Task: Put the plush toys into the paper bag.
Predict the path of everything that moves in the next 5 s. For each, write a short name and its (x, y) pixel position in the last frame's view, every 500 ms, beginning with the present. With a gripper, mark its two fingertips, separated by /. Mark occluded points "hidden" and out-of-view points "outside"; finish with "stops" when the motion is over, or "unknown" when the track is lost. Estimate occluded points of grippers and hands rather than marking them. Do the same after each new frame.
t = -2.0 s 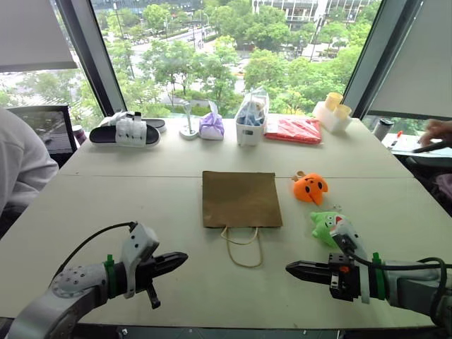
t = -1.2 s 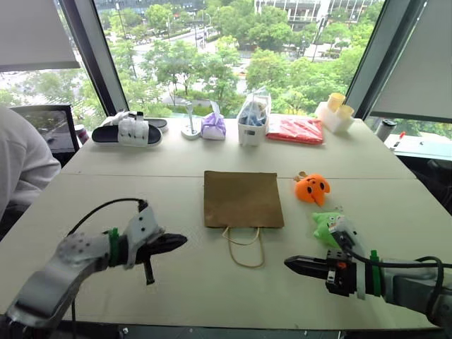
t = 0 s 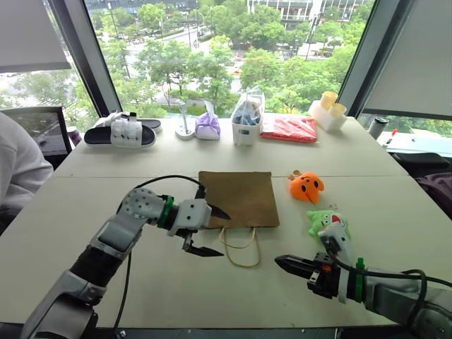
brown paper bag: (241, 200) (240, 200) (237, 198) (235, 199) (236, 208) (235, 211) (236, 212) (238, 212) (239, 212) (239, 211) (236, 208)
green plush toy: (330, 227) (330, 227) (328, 227) (323, 225) (323, 225) (323, 225) (323, 225) (323, 224) (324, 224) (320, 216) (300, 206)
left gripper: (225, 255)/(231, 219) (242, 237)/(244, 223) (255, 192)/(255, 190) (264, 178)/(263, 176) (272, 172)/(271, 169) (278, 160)/(277, 158) (285, 160)/(284, 158) (280, 161)/(279, 159) (275, 162)/(274, 160) (273, 159)/(271, 157) (273, 153)/(271, 150)
right gripper: (274, 260)/(275, 258) (269, 251)/(270, 250) (250, 225)/(252, 223) (242, 220)/(243, 214) (215, 241)/(215, 219) (221, 234)/(225, 209) (228, 233)/(233, 209) (262, 227)/(271, 210) (297, 221)/(309, 211) (308, 210)/(317, 205) (286, 201)/(294, 196)

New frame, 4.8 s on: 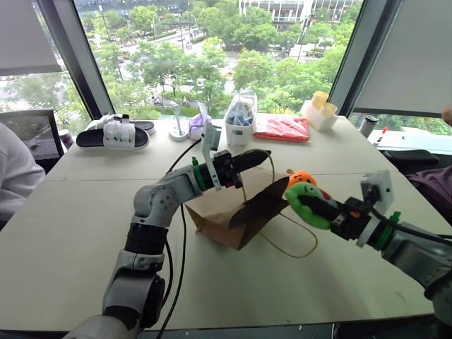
brown paper bag: (237, 208) (236, 207) (235, 207) (236, 203) (236, 198) (235, 195) (239, 197) (242, 200) (242, 201) stops
green plush toy: (311, 205) (278, 208) (260, 214) (259, 214) (252, 206) (236, 191) (241, 195) (246, 200) (246, 199) (250, 205) (250, 206)
orange plush toy: (300, 185) (300, 185) (301, 185) (302, 185) (302, 185) (300, 185) (300, 184) (300, 183) (314, 174) (294, 191) (272, 196)
left gripper: (271, 153)/(270, 150) (276, 153)/(275, 150) (274, 151)/(273, 149) (264, 139)/(263, 137) (256, 125)/(255, 123) (254, 121)/(253, 119) (259, 129)/(257, 127) (265, 138)/(264, 136) (267, 137)/(265, 134) (273, 140)/(272, 138) (279, 142)/(277, 139)
right gripper: (297, 198)/(305, 194) (264, 207)/(271, 201) (250, 213)/(261, 199) (274, 212)/(291, 202) (296, 201)/(319, 196) (292, 186)/(316, 178) (287, 180)/(309, 174) (290, 183)/(303, 171) (311, 175)/(319, 168) (294, 192)/(302, 187) (269, 195)/(276, 189)

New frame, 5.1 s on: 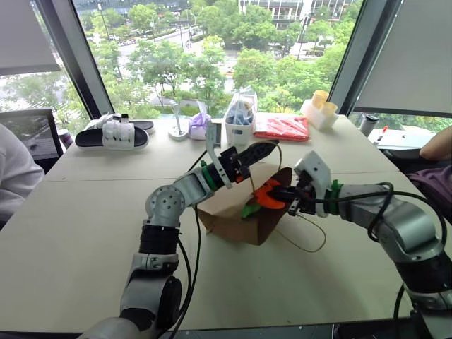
brown paper bag: (244, 203) (242, 200) (244, 199) (246, 198) (252, 192) (257, 176) (259, 188) (259, 196) (253, 196) (250, 196) (254, 198)
green plush toy: (249, 206) hidden hidden (251, 194) (258, 192) (266, 175) hidden (263, 192) (254, 192) (249, 191) hidden
orange plush toy: (270, 195) (255, 203) (254, 203) (254, 203) (254, 199) (249, 184) (248, 193) (246, 201) (242, 202) (240, 201) hidden
left gripper: (279, 141)/(278, 139) (274, 138)/(273, 136) (270, 135)/(269, 133) (266, 132)/(265, 130) (261, 119)/(259, 117) (248, 88)/(246, 85) (242, 113)/(240, 111) (231, 137)/(229, 136) (215, 189)/(204, 186) (214, 184)/(202, 177) (247, 221)/(226, 200)
right gripper: (267, 194)/(273, 188) (246, 210)/(253, 196) (282, 223)/(287, 215) (318, 236)/(322, 235) (319, 204)/(321, 203) (332, 156)/(335, 155) (310, 169)/(312, 167) (288, 201)/(290, 199) (258, 213)/(261, 211) (251, 210)/(254, 208) (242, 206)/(244, 205)

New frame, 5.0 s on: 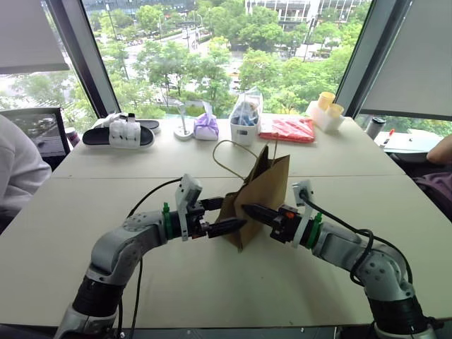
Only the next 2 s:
brown paper bag: (254, 198) (256, 198) (276, 201) (276, 210) (268, 208)
left gripper: (247, 221)/(226, 200) (249, 218)/(235, 204) (256, 201)/(253, 198) (243, 201)/(240, 198) (223, 198)/(218, 179)
right gripper: (242, 206)/(244, 205) (237, 205)/(239, 203) (275, 209)/(277, 207) (283, 223)/(285, 222) (290, 221)/(292, 220)

